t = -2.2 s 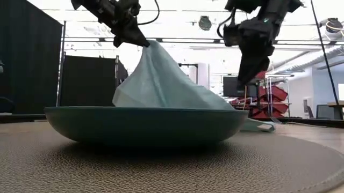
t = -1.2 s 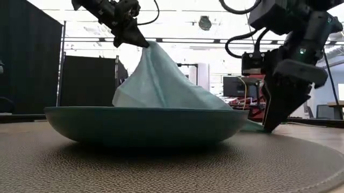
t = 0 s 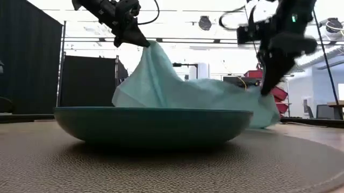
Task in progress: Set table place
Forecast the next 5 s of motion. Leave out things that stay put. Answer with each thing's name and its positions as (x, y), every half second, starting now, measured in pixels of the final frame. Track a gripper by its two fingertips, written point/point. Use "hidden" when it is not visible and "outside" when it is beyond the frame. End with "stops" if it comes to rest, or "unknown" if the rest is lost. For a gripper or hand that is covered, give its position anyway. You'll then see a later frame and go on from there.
light teal cloth napkin: (188, 96) (191, 78) (188, 69) (191, 67) (200, 73) (200, 73) (197, 67) (195, 67) (191, 65) (183, 59) (185, 60)
left gripper: (148, 47)/(150, 44) (156, 33)/(158, 30) (150, 23)/(152, 20) (152, 11)/(153, 8) (158, 17)/(159, 14) (159, 18)/(161, 15) (152, 19)/(154, 16) (144, 18)/(146, 15) (134, 14)/(137, 11) (122, 6)/(124, 3) (109, 10)/(111, 8)
right gripper: (264, 96)/(262, 94) (248, 39)/(246, 36) (240, 23)/(238, 21) (231, 11)/(230, 9) (240, 13)/(238, 11) (257, 19)/(254, 17) (259, 9)/(256, 7) (259, 12)/(257, 10) (258, 10)/(255, 9) (257, 0)/(253, 0) (266, 0)/(262, 0)

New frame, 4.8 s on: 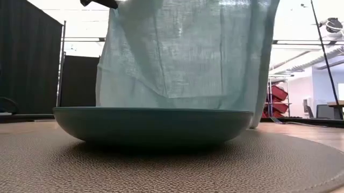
light teal cloth napkin: (184, 58) (187, 63) (182, 70) (174, 87) (169, 97) (168, 99) (167, 103) (165, 109) (164, 111) (163, 114) (162, 121)
left gripper: (116, 9)/(118, 6) (100, 13)/(102, 10) (99, 19)/(102, 17) (92, 43)/(95, 41) (92, 49)/(95, 47) (92, 61)/(95, 59) (94, 71)/(97, 69) (97, 80)/(99, 78) (98, 84)/(100, 82) (96, 90)/(99, 88) (92, 93)/(97, 91)
right gripper: (263, 0)/(260, 0) (270, 0)/(266, 0) (263, 16)/(259, 16) (250, 41)/(247, 41) (242, 56)/(239, 55) (244, 59)/(241, 59) (245, 71)/(242, 70) (244, 88)/(241, 87) (242, 92)/(239, 91) stops

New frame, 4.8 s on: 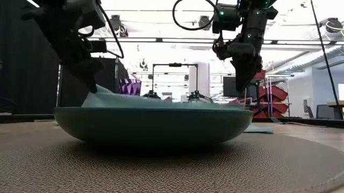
light teal cloth napkin: (161, 117) (162, 125) stops
left gripper: (93, 93)/(97, 91) (91, 93)/(97, 91) (97, 97)/(101, 95) (126, 97)/(130, 94) (127, 106)/(131, 103) (128, 114)/(132, 111) (130, 115)/(134, 113) stops
right gripper: (240, 93)/(237, 91) (240, 94)/(237, 91) (249, 97)/(246, 95) (246, 98)/(243, 96) (244, 109)/(241, 107) (245, 117)/(241, 115) (253, 118)/(249, 116) (255, 128)/(251, 126) (258, 123)/(254, 121) (248, 118)/(245, 117) (245, 120)/(241, 119)

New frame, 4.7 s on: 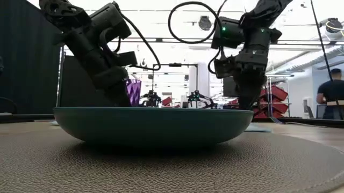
light teal cloth napkin: (160, 125) (163, 125) (166, 125) (171, 125) (177, 124) (177, 124) (195, 124) (204, 124) (206, 124) (204, 124) (189, 124)
right gripper: (244, 117)/(240, 116) (246, 122)/(242, 120) (248, 127)/(244, 125) (232, 113)/(226, 110) (216, 98)/(209, 95) (210, 123)/(202, 121) (235, 125)/(228, 123) (253, 117)/(248, 116) (262, 109)/(257, 108) (275, 117)/(270, 116) (260, 121)/(255, 121)

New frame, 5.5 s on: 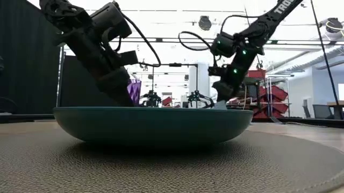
light teal cloth napkin: (171, 119) (171, 119) (171, 120) (171, 120) (173, 121) (175, 122) (177, 122) stops
right gripper: (222, 103)/(218, 101) (236, 104)/(233, 102) (239, 111)/(235, 109) (241, 118)/(236, 117) (244, 119)/(240, 117) (249, 115)/(246, 113) (255, 118)/(251, 116) (260, 121)/(256, 119) (255, 123)/(251, 121) (235, 122)/(231, 119) (216, 121)/(210, 118)

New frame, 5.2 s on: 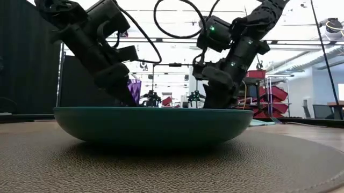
light teal cloth napkin: (180, 123) (180, 123) (180, 123) (181, 122) (190, 119) (217, 120) (258, 123) (261, 124) (263, 129) stops
left gripper: (136, 109)/(139, 107) (136, 109)/(139, 107) (136, 109)/(139, 107) (136, 109)/(139, 107) (136, 109)/(139, 107) (136, 109)/(139, 107) (139, 106)/(142, 103) (152, 92)/(154, 86) (152, 90)/(155, 84) (160, 76)/(163, 68) (175, 45)/(176, 33)
right gripper: (208, 121)/(202, 117) (213, 123)/(206, 119) (216, 124)/(210, 121) (213, 121)/(210, 118) (220, 108)/(218, 106) (269, 107)/(265, 105) (316, 107)/(312, 105) (317, 99)/(313, 97) (317, 85)/(312, 83) (279, 86)/(273, 83) (269, 92)/(264, 86)

